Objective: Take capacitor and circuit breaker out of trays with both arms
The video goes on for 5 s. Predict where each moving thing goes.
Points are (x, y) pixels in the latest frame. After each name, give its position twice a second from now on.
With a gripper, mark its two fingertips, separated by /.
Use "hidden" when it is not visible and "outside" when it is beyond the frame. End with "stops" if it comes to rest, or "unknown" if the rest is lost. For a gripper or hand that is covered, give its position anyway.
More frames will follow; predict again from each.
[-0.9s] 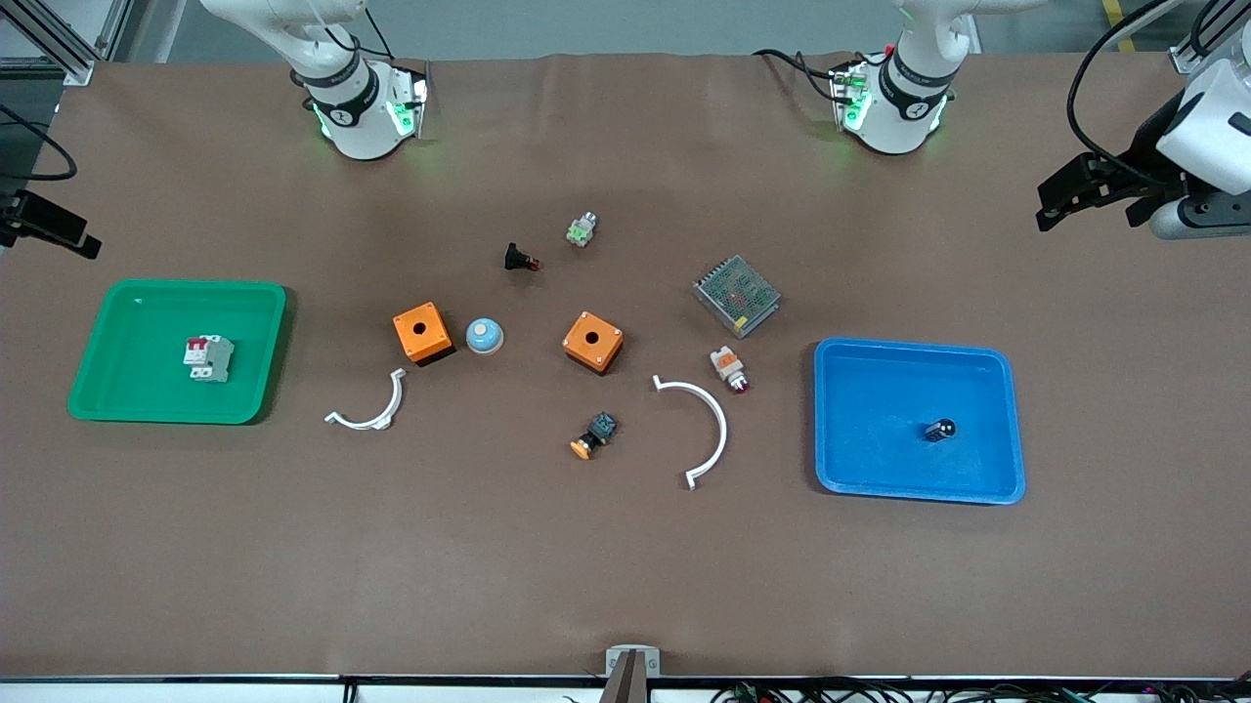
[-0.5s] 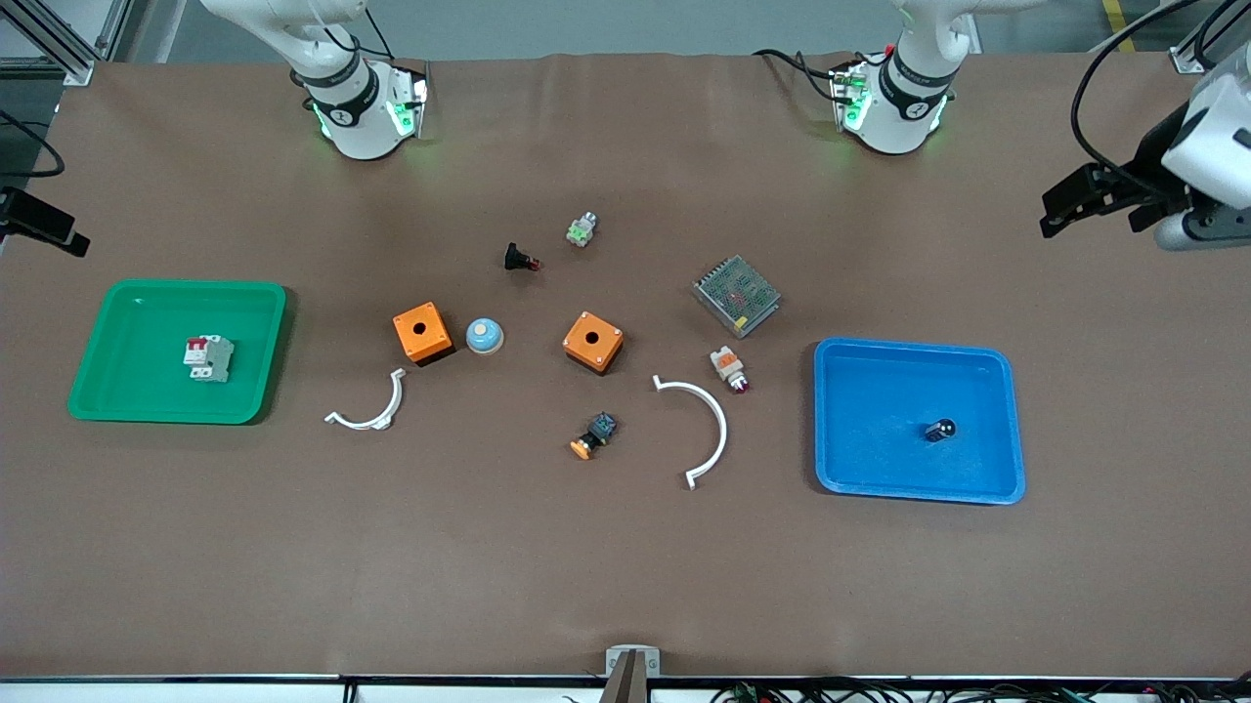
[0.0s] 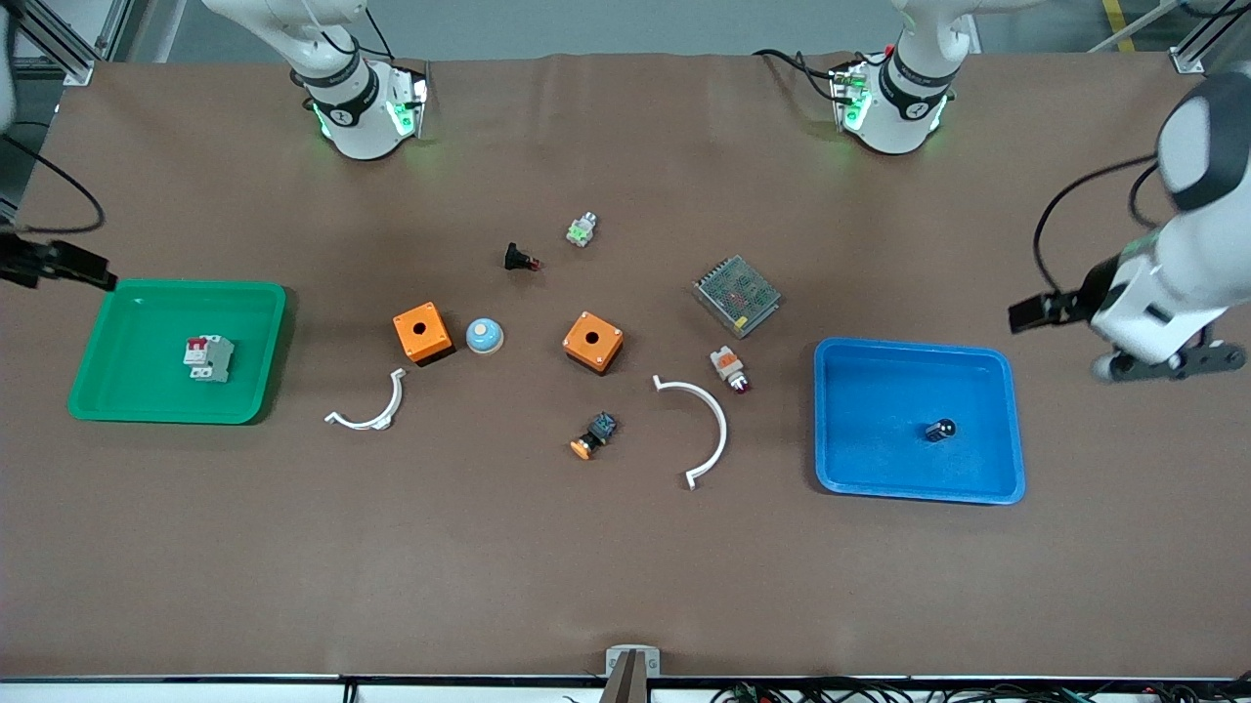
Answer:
white and red circuit breaker: (207, 357) (207, 357) (207, 357) (207, 357) (213, 354) (267, 373) (360, 403) (406, 422) stops
small black capacitor: (940, 430) (940, 430) (940, 430) (940, 430) (942, 428) (944, 420) (863, 375) (748, 329) hidden hidden hidden
robot's left gripper: (1014, 327)/(1084, 319) (973, 395)/(1026, 387) (944, 419)/(983, 414) (931, 431)/(967, 426) (932, 434)/(957, 431) (937, 429)/(956, 426) (876, 382)/(896, 381) (749, 337)/(769, 332) (663, 303)/(679, 295) (646, 291)/(660, 282) (642, 320)/(679, 293)
robot's right gripper: (39, 281)/(111, 284) (131, 344)/(189, 344) (172, 374)/(225, 372) (182, 372)/(215, 371) (198, 365)/(219, 366) (245, 392)/(267, 398) (345, 416)/(364, 428) (387, 430)/(407, 447) (339, 425)/(382, 456) (165, 381)/(225, 402) (60, 307)/(133, 322)

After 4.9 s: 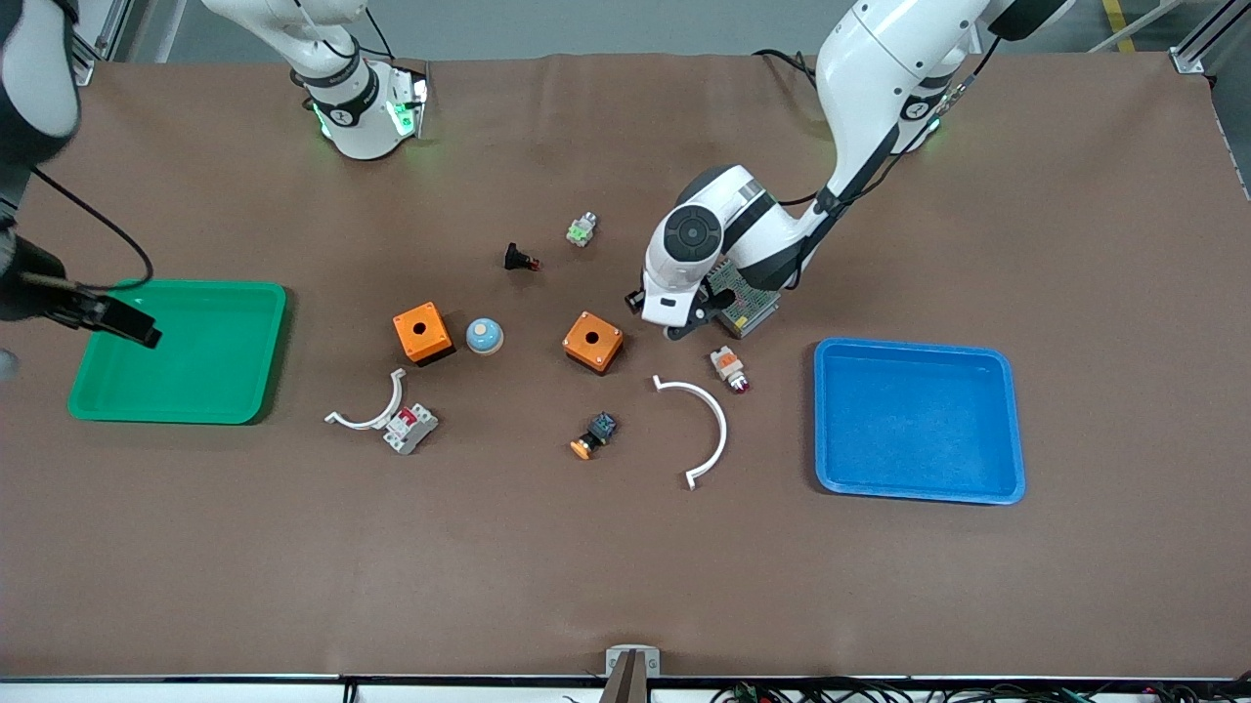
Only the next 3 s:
robot's left gripper: (640, 303)/(671, 283) (723, 379)/(768, 346) (920, 402)/(987, 378) (1046, 332)/(1128, 319) (1073, 247)/(1156, 238) (1058, 223)/(1140, 214) (1043, 221)/(1125, 215)
robot's right gripper: (83, 321)/(153, 339) (48, 292)/(121, 305) outside/(71, 295) (3, 277)/(75, 293) (2, 277)/(74, 293) outside/(70, 294) (12, 264)/(85, 277)

